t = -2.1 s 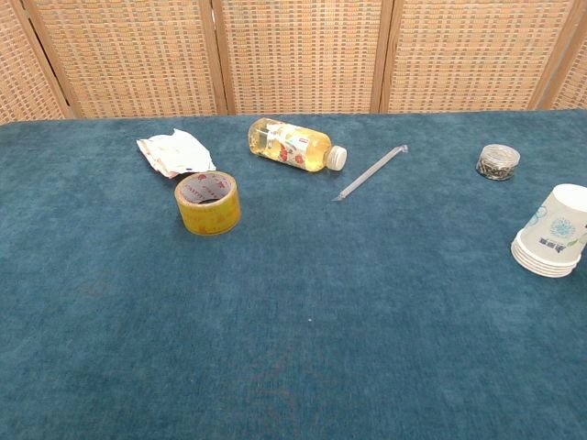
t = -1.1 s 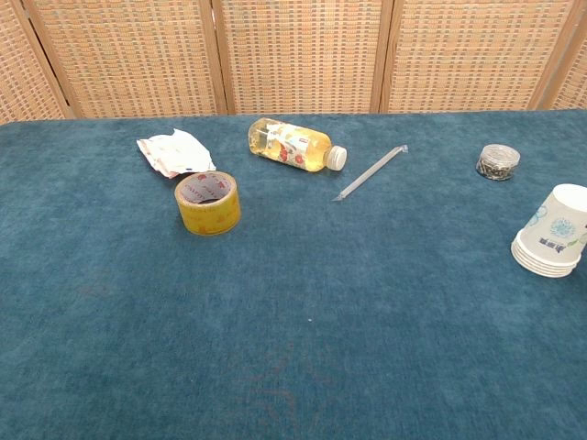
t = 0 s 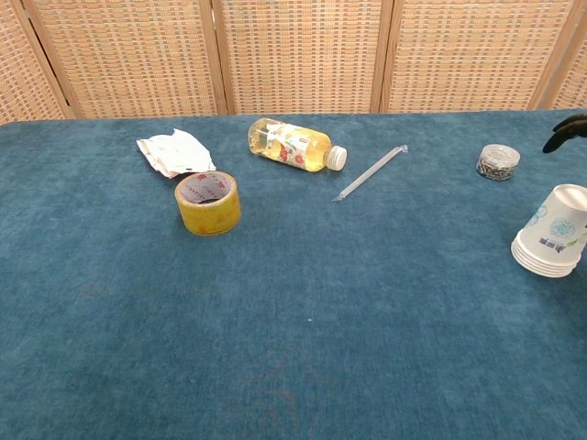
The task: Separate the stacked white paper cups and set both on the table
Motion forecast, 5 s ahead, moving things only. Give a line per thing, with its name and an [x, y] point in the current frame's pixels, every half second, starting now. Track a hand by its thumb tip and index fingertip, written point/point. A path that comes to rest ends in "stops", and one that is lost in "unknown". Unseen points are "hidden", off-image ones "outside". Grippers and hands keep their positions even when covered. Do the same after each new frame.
white paper cup with blue print: [556, 228] [556, 228] [559, 234] [556, 214] [530, 142] [436, 89] [380, 56] [360, 36] [352, 37] [347, 42] [349, 50]
white paper cup with leaf print: [552, 235] [552, 235] [556, 240] [551, 220] [522, 148] [427, 95] [371, 63] [351, 42] [343, 44] [338, 49] [341, 57]
left robot hand: outside outside outside outside outside outside outside outside [64, 160]/[65, 73] [170, 113]/[175, 76] [216, 113]/[225, 82]
right robot hand: [585, 191]/[545, 151] [585, 226]/[541, 187] [583, 253]/[549, 210] [574, 233]/[549, 192] [540, 164]/[523, 117] [446, 108]/[436, 56] [386, 71]/[381, 21] [362, 44]/[360, 0] [350, 46]/[349, 0] [347, 49]/[347, 1] [351, 57]/[351, 8]

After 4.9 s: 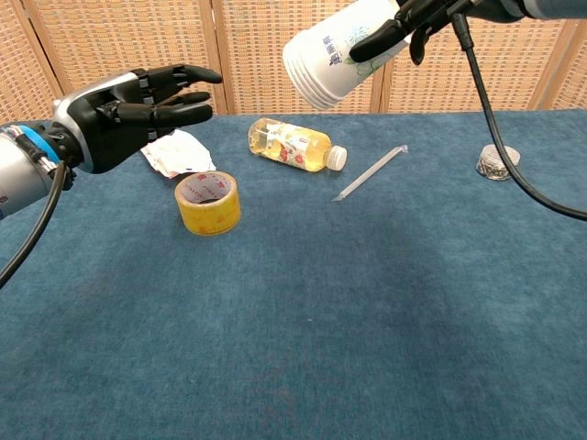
white paper cup with blue print: [349, 49] [352, 54] [354, 60] [354, 64] [356, 65] [353, 71] [351, 82] [356, 80] [369, 71] [396, 62] [457, 76]
white paper cup with leaf print: [340, 56] [344, 61] [346, 67] [346, 70] [348, 71] [345, 77] [342, 88] [338, 91] [314, 103] [251, 129] [201, 127]
left robot hand: [211, 112]/[220, 80] [238, 116]/[245, 90] [260, 111]/[261, 90] [282, 112]/[282, 95] [303, 111]/[304, 95] [308, 107]/[310, 93] [309, 109]/[311, 97] [302, 111]/[304, 101] [287, 112]/[285, 102] [254, 117]/[240, 108] [212, 123]/[197, 111]
right robot hand: [350, 56]/[350, 6] [354, 60]/[353, 13] [357, 67]/[356, 20] [357, 73]/[356, 25] [360, 74]/[359, 27] [358, 81]/[355, 33] [356, 91]/[353, 43] [360, 90]/[358, 42] [373, 85]/[369, 38] [400, 77]/[396, 29] [462, 92]/[454, 45]

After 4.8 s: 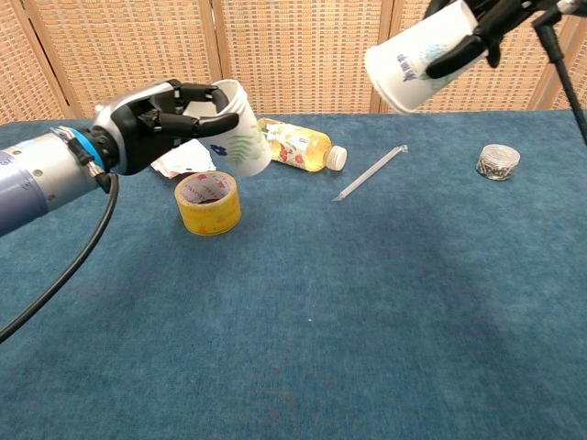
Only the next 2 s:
white paper cup with blue print: [424, 57] [506, 104] [561, 165] [578, 204] [482, 210]
white paper cup with leaf print: [229, 127] [160, 126] [37, 169] [28, 198] [117, 215]
left robot hand: [238, 119]/[223, 109] [172, 128]/[159, 113] [53, 192]/[39, 178] [46, 225]/[32, 214] [20, 234]/[49, 124]
right robot hand: [427, 72]/[422, 25] [513, 122]/[503, 74] [574, 181]/[559, 137] [585, 214]/[576, 172] [585, 195]/[563, 143]

